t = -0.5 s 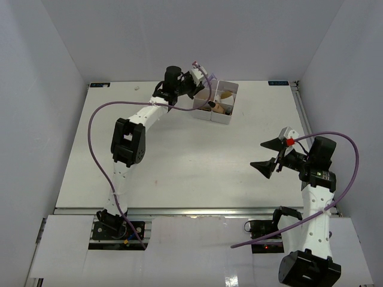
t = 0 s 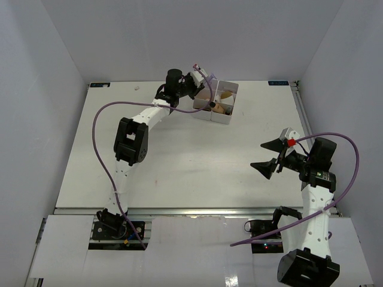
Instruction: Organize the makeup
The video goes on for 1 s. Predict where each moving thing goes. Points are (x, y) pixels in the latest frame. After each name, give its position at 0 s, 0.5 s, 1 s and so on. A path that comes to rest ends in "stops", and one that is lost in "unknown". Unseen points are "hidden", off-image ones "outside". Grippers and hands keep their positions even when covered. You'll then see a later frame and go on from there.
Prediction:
lavender makeup item: (210, 79) (207, 90) (208, 92)

